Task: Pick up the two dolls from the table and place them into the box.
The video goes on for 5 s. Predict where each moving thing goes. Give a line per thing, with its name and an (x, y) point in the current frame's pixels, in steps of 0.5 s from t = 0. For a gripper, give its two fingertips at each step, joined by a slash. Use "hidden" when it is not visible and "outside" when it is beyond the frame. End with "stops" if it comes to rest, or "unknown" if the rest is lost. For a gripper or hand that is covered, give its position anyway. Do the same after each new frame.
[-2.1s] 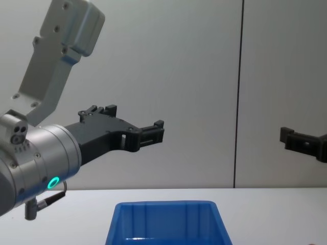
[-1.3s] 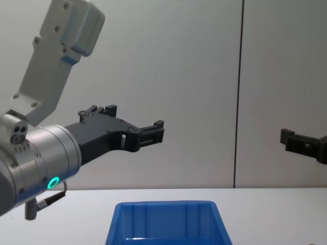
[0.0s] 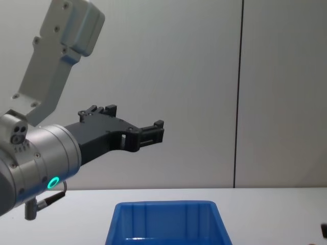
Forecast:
brown toy horse: (312, 244) (312, 244) (312, 244) (311, 237) (298, 201) (256, 168) hidden hidden hidden hidden hidden
right gripper: (324, 230)/(326, 212) outside outside outside (287, 213)/(305, 199) (235, 185)/(254, 170) (197, 200)/(225, 181) (221, 207)/(254, 186) (249, 217)/(281, 195) (284, 231)/(304, 212) (318, 244)/(326, 230)

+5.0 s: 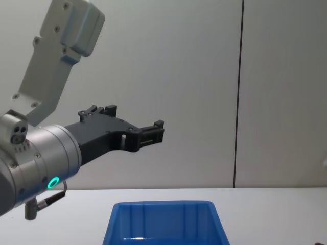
round blue toy: hidden hidden hidden (259, 234) (232, 195) hidden hidden hidden hidden hidden hidden
left gripper: (112, 110)/(159, 125) (112, 110)/(159, 125) (112, 110)/(159, 125) (112, 110)/(159, 125) (112, 110)/(159, 125) (112, 110)/(159, 125) (112, 110)/(159, 125) (112, 110)/(159, 125) (84, 135)/(134, 152) (49, 167)/(104, 186) (24, 212)/(81, 227)
right gripper: (318, 244)/(326, 230) outside outside (255, 236)/(274, 230) (218, 199)/(239, 188) (172, 204)/(200, 184) (196, 198)/(231, 173) (238, 194)/(273, 171) (253, 193)/(288, 171) (262, 193)/(297, 171) (265, 192)/(299, 171)

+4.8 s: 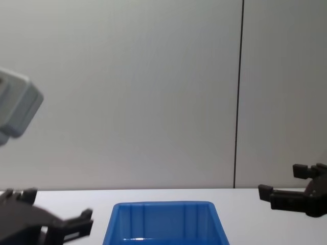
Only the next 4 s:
pink toy animal: hidden hidden hidden hidden hidden hidden (65, 242) (99, 242) (134, 242)
left gripper: (31, 194)/(88, 214) (14, 237)/(72, 244) outside outside outside outside outside outside (125, 141)/(160, 155)

